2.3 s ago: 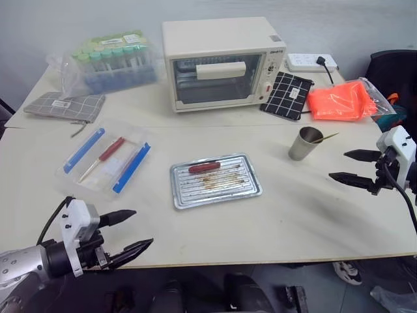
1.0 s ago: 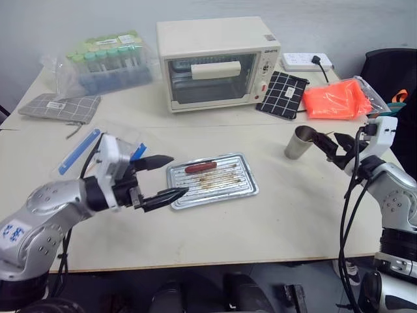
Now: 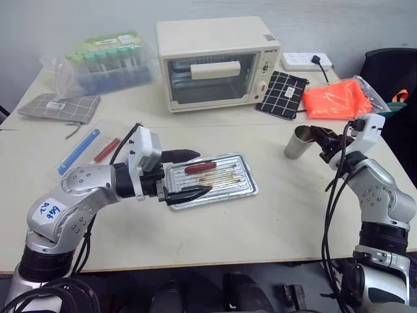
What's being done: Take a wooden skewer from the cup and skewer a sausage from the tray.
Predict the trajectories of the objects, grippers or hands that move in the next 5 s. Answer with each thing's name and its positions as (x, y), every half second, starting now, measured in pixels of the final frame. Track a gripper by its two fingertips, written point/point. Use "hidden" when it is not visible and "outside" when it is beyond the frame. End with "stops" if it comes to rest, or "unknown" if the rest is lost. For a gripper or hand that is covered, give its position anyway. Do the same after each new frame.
wooden skewer: (311, 140) (300, 131) (286, 120) (255, 109) (242, 108) (239, 109) (240, 110) (231, 108) (177, 128) (142, 151) (143, 156)
red sausage: (201, 168) (200, 168) (199, 168) (199, 167) (200, 165) (201, 165) (201, 165) (199, 165) (197, 165) (195, 166) (191, 166)
left gripper: (200, 154)/(212, 187) (207, 147)/(219, 183) (213, 138)/(225, 176) (217, 106)/(236, 140) (230, 101)/(243, 119) (239, 102)/(247, 113) (245, 104)/(250, 110) (224, 111)/(227, 115) (168, 131)/(171, 134) (139, 149)/(142, 153) (141, 154)/(144, 158)
right gripper: (319, 128)/(311, 127) (311, 110)/(307, 111) (304, 89)/(302, 91) (275, 72)/(271, 75) (264, 71)/(260, 74) (261, 73)/(258, 76) (263, 72)/(259, 75) (272, 71)/(266, 77) (244, 108)/(238, 122) (205, 147)/(202, 164) (193, 159)/(191, 171)

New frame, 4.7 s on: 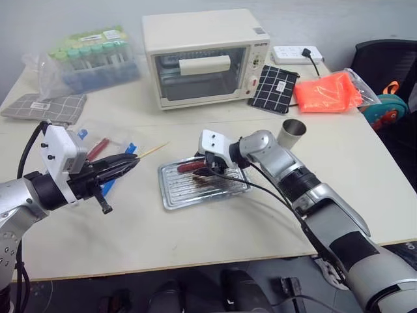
wooden skewer: (140, 156) (145, 155) (147, 153) (148, 149) (148, 149) (150, 149) (153, 149) (158, 150) (161, 154) (164, 158) (175, 164)
red sausage: (194, 166) (189, 166) (190, 168) (190, 170) (190, 170) (190, 170) (190, 170) (202, 166) (216, 161) (230, 156) (242, 156)
left gripper: (137, 155)/(140, 159) (143, 154)/(146, 157) (144, 151)/(147, 155) (146, 147)/(149, 151) (147, 146)/(149, 151) (150, 146)/(152, 150) (153, 146)/(156, 150) (156, 148)/(158, 152) (159, 151)/(160, 156) (162, 155)/(163, 159) (170, 162)/(172, 167)
right gripper: (195, 156)/(192, 172) (192, 160)/(190, 170) (193, 162)/(191, 171) (193, 163)/(191, 173) (194, 163)/(192, 173) (194, 164)/(192, 174) (197, 165)/(195, 175) (210, 161)/(207, 171) (225, 156)/(222, 166) (240, 151)/(238, 160) (252, 151)/(250, 161)

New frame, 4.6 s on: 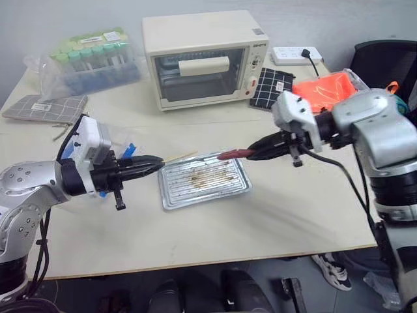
wooden skewer: (166, 161) (177, 165) (187, 168) (192, 169) (195, 171) (197, 173) (200, 173) (202, 174) (205, 174) (199, 172) (155, 164)
red sausage: (238, 154) (243, 157) (246, 160) (246, 164) (243, 166) (240, 169) (237, 171) (234, 173) (232, 174) (224, 170) (176, 156)
left gripper: (163, 159)/(165, 164) (172, 163)/(174, 168) (180, 166)/(182, 172) (183, 167)/(184, 173) (186, 169)/(187, 174) (188, 170)/(188, 175) (192, 170)/(192, 176) (196, 171)/(196, 176) (200, 171)/(200, 176) (196, 168)/(196, 174) (153, 163)/(154, 167)
right gripper: (248, 149)/(246, 158) (253, 152)/(251, 162) (257, 155)/(255, 166) (257, 158)/(255, 169) (254, 160)/(253, 171) (251, 162)/(250, 173) (247, 165)/(246, 176) (243, 167)/(242, 178) (239, 167)/(239, 180) (236, 160)/(239, 180) (247, 140)/(249, 165)

